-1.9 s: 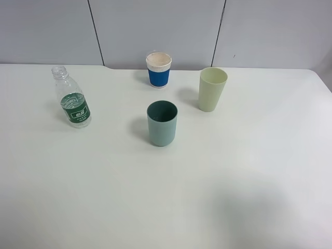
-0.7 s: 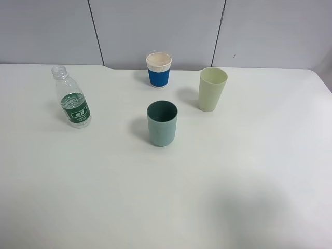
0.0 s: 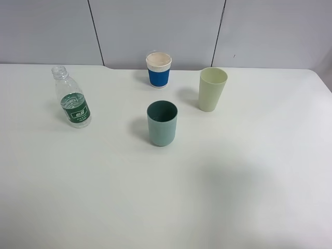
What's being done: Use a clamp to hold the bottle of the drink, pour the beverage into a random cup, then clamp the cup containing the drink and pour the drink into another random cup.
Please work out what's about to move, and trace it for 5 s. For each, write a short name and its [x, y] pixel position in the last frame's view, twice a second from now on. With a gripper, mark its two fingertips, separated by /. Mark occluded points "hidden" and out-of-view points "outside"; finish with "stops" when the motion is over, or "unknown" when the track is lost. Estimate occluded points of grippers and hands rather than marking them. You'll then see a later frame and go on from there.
black robot gripper: outside outside [269, 101]/[268, 95] [219, 128]/[219, 125] [194, 142]/[195, 139] [177, 147]/[179, 144] [171, 142]/[177, 136] [164, 141]/[180, 127] [157, 137]/[178, 119] [152, 137]/[173, 117] [146, 137]/[167, 117]

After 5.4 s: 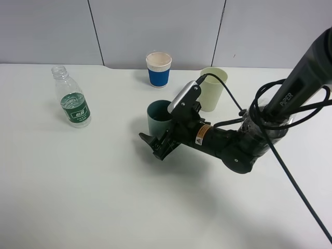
teal plastic cup: [162, 123] [162, 123] [162, 123] [158, 123] [157, 112] [169, 82] [186, 51] [227, 46] [263, 43] [266, 42] [250, 42]
black robot gripper: [140, 134]/[162, 115] [138, 136]/[161, 116] [138, 137]/[159, 118] [140, 133]/[157, 120] [139, 122]/[157, 109] [148, 93]/[167, 81] [161, 62]/[182, 52] [202, 56]/[224, 46] [236, 52]/[259, 43] [241, 53]/[261, 42] [230, 55]/[245, 41]

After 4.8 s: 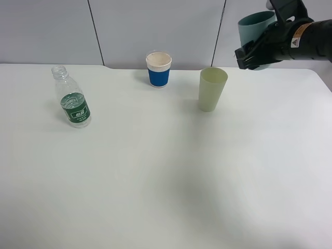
teal plastic cup: [258, 40] [242, 44] [242, 48] [241, 53] [239, 55] [237, 53] [238, 52] [241, 51] [245, 48] [246, 46] [247, 46]
black robot gripper: [236, 52]/[253, 40] [225, 58]/[238, 43] [226, 63]/[237, 47] [227, 67]/[236, 51] [226, 70]/[234, 52] [226, 69]/[233, 50] [227, 70]/[233, 49] [231, 70]/[236, 48] [236, 66]/[240, 43] [239, 65]/[241, 42] [241, 65]/[242, 41]

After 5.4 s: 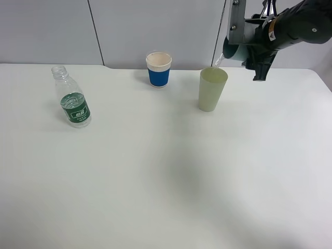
teal plastic cup: [247, 46] [248, 45] [249, 44] [250, 42] [251, 39] [249, 33] [242, 28] [189, 25] [131, 28] [116, 64] [113, 93]
black robot gripper: [242, 64]/[242, 40] [244, 63]/[243, 39] [247, 61]/[244, 37] [250, 59]/[244, 36] [254, 56]/[245, 32] [247, 51]/[243, 28] [227, 44]/[240, 24] [168, 37]/[189, 22] [108, 38]/[131, 26] [96, 77]/[117, 64] [96, 106]/[114, 93]

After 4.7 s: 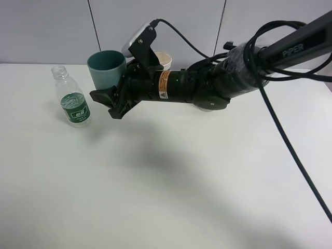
teal plastic cup: [109, 79] [114, 101] [117, 113] [121, 121] [126, 125] stops
black robot gripper: [90, 94]/[110, 81] [98, 113]/[115, 101] [101, 126]/[117, 113] [106, 135]/[123, 120] [110, 137]/[129, 117] [107, 115]/[131, 91] [109, 80]/[138, 53] [191, 45]/[221, 23] [282, 16]/[306, 1] outside outside

